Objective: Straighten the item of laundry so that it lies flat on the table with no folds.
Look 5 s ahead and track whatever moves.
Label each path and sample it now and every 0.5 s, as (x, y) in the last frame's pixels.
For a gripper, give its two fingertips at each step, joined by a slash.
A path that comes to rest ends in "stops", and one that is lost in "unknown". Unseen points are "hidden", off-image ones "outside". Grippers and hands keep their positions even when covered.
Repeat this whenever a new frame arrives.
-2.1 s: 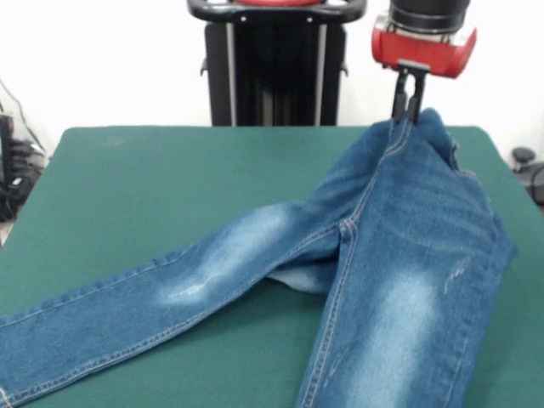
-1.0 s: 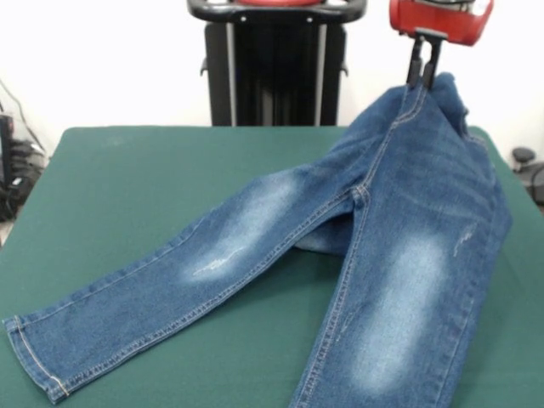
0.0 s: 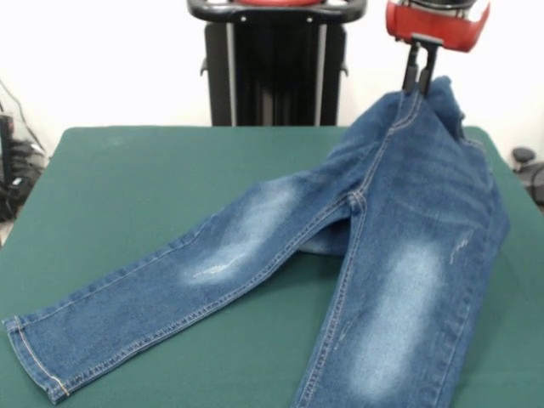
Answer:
blue jeans: (314, 252) (312, 259) (311, 262) (311, 264) (312, 264) (311, 270) stops
gripper: (414, 94)/(414, 94) (397, 119)/(397, 119) (407, 136)/(379, 127) (408, 151)/(377, 140) (412, 149)/(381, 139) (417, 145)/(385, 134) (427, 133)/(393, 124) (446, 126)/(412, 117) (449, 125)/(415, 117) (443, 127)/(409, 118) (403, 141)/(371, 131)

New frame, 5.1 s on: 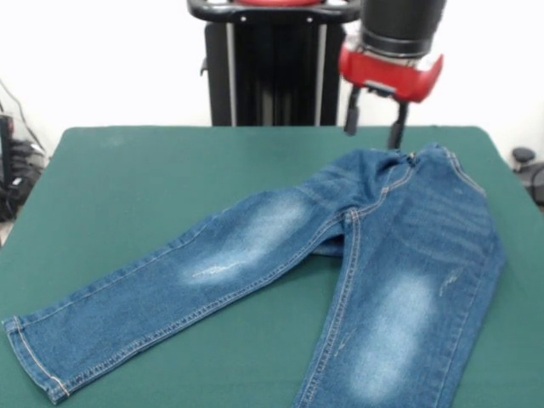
gripper: (391, 146)/(359, 135) (357, 167)/(327, 154) (355, 179)/(325, 166) (355, 179)/(326, 166) (355, 180)/(326, 166) (355, 180)/(326, 166) (355, 180)/(326, 166) (356, 180)/(326, 166) (356, 181)/(326, 168) (355, 183)/(325, 170) (345, 181)/(313, 169)

